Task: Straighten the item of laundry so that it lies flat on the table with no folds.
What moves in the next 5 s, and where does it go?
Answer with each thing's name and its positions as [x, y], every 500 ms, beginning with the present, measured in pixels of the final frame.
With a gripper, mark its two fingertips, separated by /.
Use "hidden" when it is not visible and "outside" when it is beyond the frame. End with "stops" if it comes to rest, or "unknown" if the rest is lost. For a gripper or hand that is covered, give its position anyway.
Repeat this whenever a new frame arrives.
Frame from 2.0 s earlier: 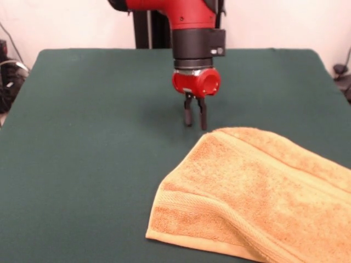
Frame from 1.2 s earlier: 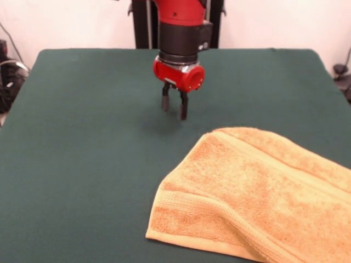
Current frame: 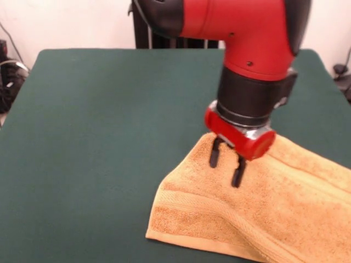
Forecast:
gripper: [228, 187]/[212, 172] [252, 173]/[237, 157] [243, 159]/[230, 143] [244, 131]/[233, 117] [233, 132]/[233, 132] [232, 133]/[220, 122] [221, 134]/[209, 122] [201, 114]/[191, 100] [208, 85]/[198, 69] [220, 102]/[209, 87] [241, 145]/[228, 133]

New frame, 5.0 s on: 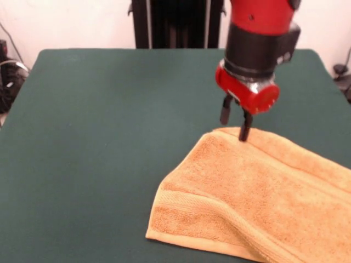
orange towel: [264, 201] [264, 201] [264, 201] [264, 201] [264, 201] [264, 201] [264, 201] [264, 201] [264, 201] [261, 200] [251, 198]
gripper: [236, 136]/[223, 123] [248, 164]/[235, 152] [242, 161]/[237, 156] [233, 155]/[233, 155] [204, 140]/[196, 129] [202, 136]/[194, 122] [235, 122]/[226, 109] [252, 133]/[241, 122] [244, 151]/[233, 140] [234, 145]/[233, 143] [227, 142]/[227, 142]

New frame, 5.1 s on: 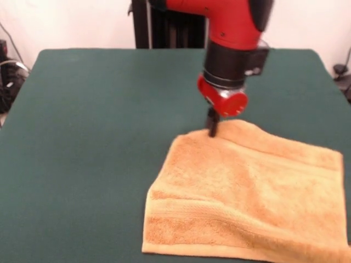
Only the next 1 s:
orange towel: [248, 197] [205, 174] [189, 163]
gripper: [207, 134]/[207, 134] [155, 104]/[155, 104] [144, 100]/[143, 97]

